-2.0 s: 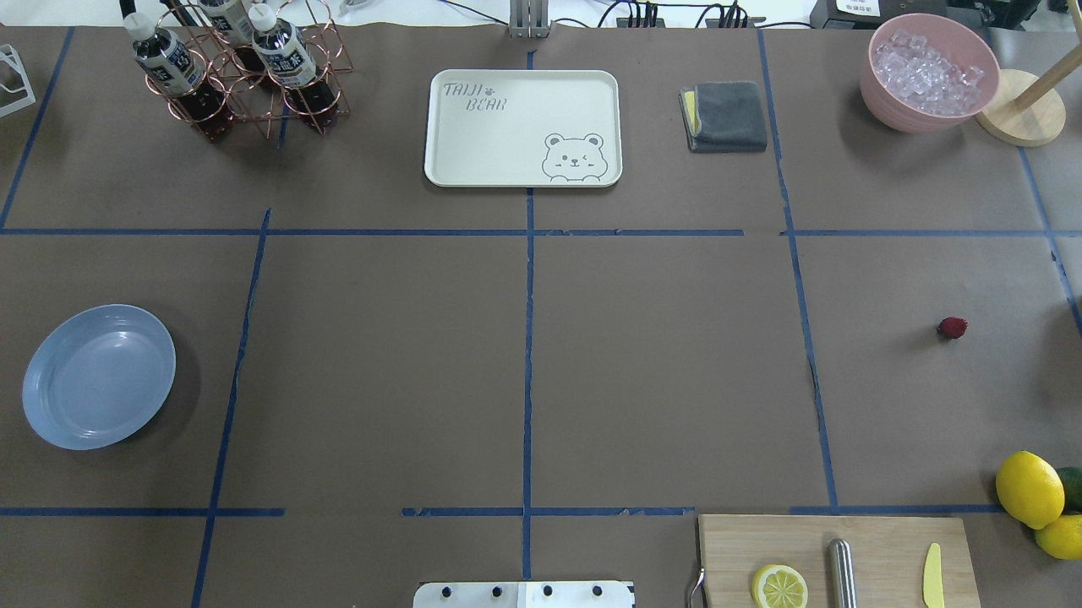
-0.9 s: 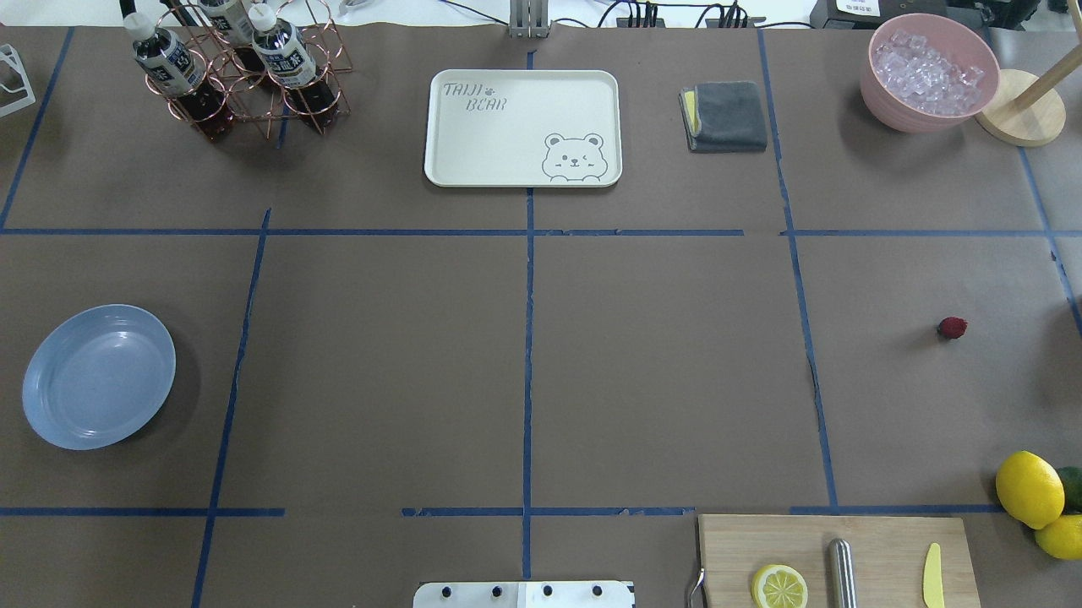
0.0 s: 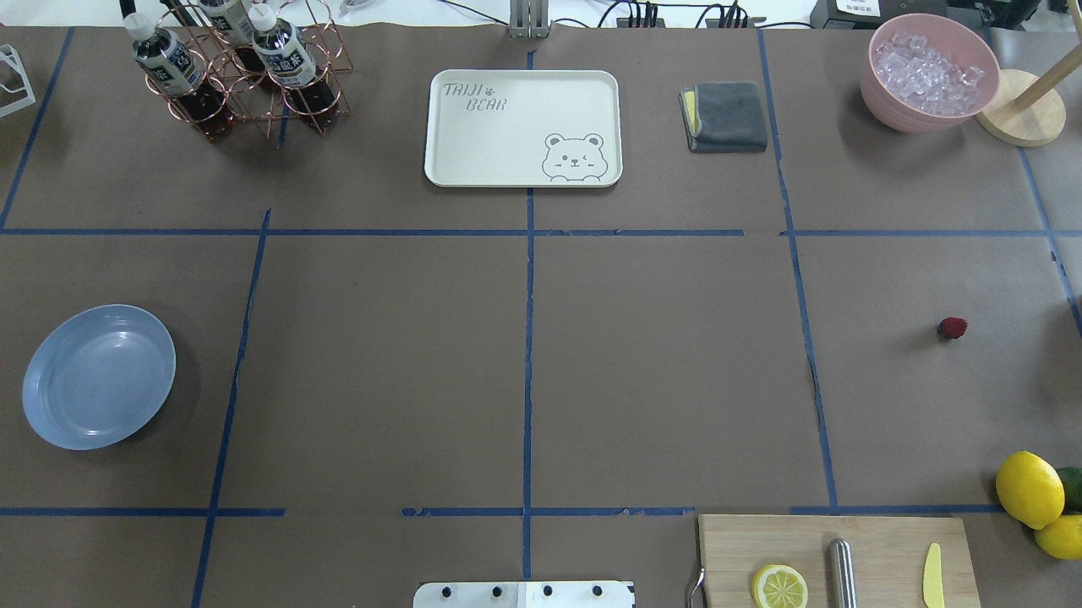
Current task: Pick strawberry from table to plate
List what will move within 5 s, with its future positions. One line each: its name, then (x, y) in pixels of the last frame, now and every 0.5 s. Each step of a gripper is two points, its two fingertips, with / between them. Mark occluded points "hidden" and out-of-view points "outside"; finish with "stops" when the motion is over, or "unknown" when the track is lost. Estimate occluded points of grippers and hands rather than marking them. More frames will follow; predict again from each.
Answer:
blue plate: (100, 377) (100, 377) (100, 377) (100, 377) (140, 359) (211, 329) (377, 338) (504, 367) (528, 376) stops
robot's left gripper: outside outside/(45, 340) (24, 336)/(66, 356) (50, 351)/(69, 361) (78, 346)/(83, 349) (136, 322)/(139, 323) (308, 345)/(311, 344) (450, 382)/(453, 381) (464, 389)/(467, 389) stops

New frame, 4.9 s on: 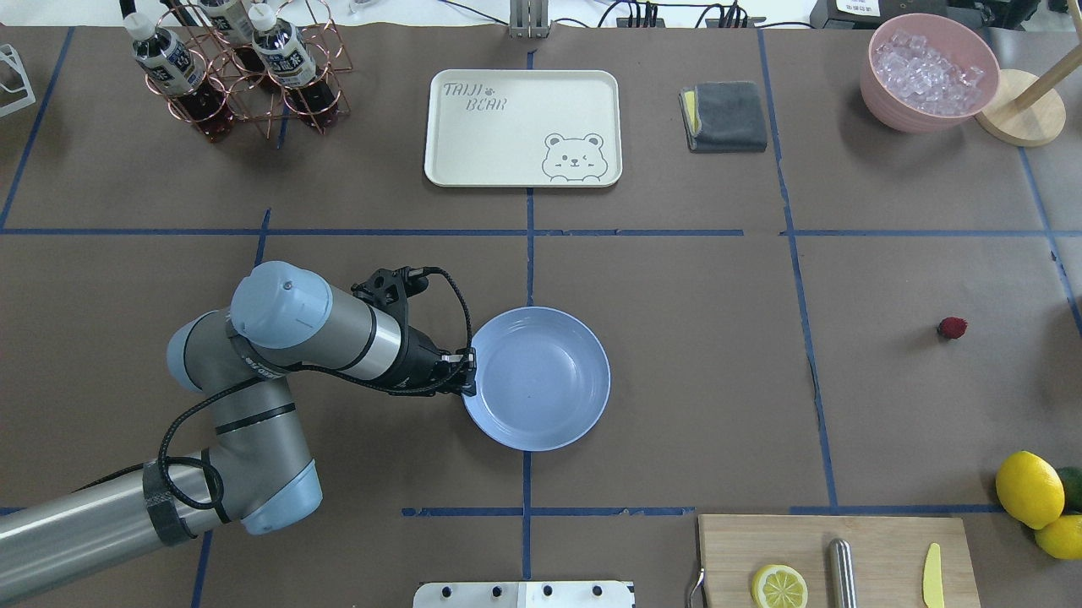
blue plate: (536, 378) (533, 362) stops
red strawberry: (952, 328) (952, 328) (952, 328) (952, 328) (952, 328) (952, 328) (952, 328) (952, 328) (952, 328) (952, 328) (866, 337)
robot's left gripper: (471, 391)/(475, 390) (470, 375)/(473, 374) (468, 372)/(472, 371) (469, 372)/(472, 371) (452, 366)/(480, 357) (423, 346)/(451, 335) (414, 345)/(442, 334) stops
robot's right gripper: outside outside outside outside outside outside (993, 325)/(1053, 320) (941, 315)/(1001, 313) (932, 328)/(986, 325) (931, 331)/(976, 328) (929, 322)/(950, 321)

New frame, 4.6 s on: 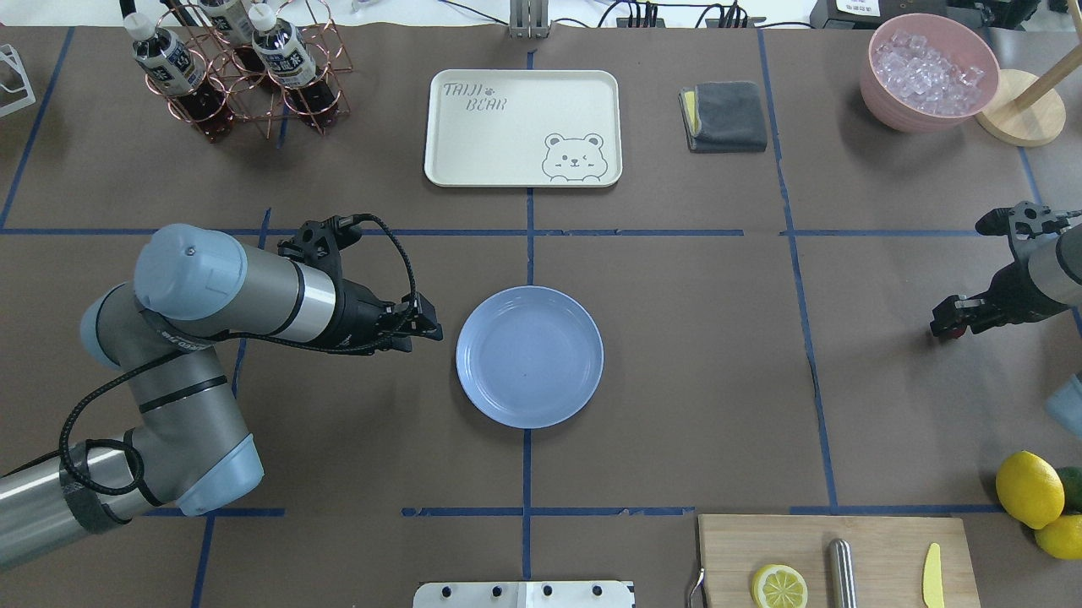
red strawberry: (952, 328) (851, 339) (750, 350) hidden hidden hidden hidden hidden hidden (533, 360) (533, 360)
robot's left gripper: (413, 344)/(441, 333) (411, 344)/(441, 333) (372, 340)/(400, 329) (263, 310)/(291, 304) (163, 297)/(198, 296) (136, 293)/(192, 291) (136, 292)/(191, 291) (136, 292)/(191, 291) (135, 292)/(191, 290) (135, 292)/(191, 290) (94, 298)/(151, 300)
robot's right gripper: (933, 331)/(971, 329) (924, 319)/(944, 318) (772, 335)/(793, 341) (589, 362)/(610, 371) (523, 358)/(543, 368) (516, 358)/(536, 368) (515, 356)/(535, 366) (520, 355)/(540, 365) (518, 354)/(546, 367) (504, 343)/(561, 370) (575, 323)/(640, 349)

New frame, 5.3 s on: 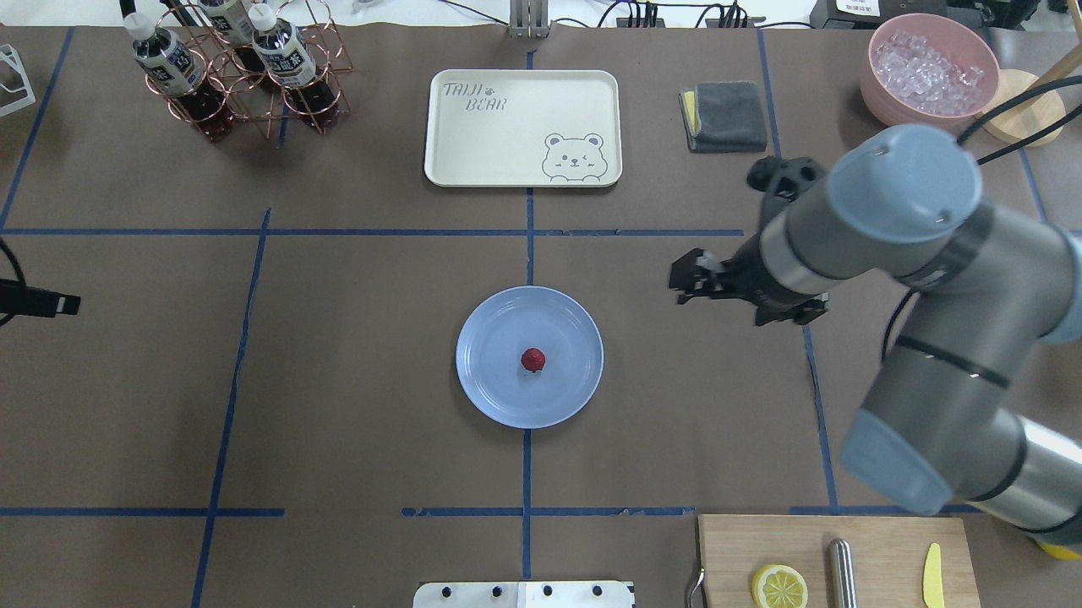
robot's left gripper: (25, 292)/(83, 305) outside outside outside outside outside outside outside outside outside outside
robot's right gripper: (681, 299)/(751, 319) (922, 263)/(994, 264) outside outside outside outside outside outside outside outside outside

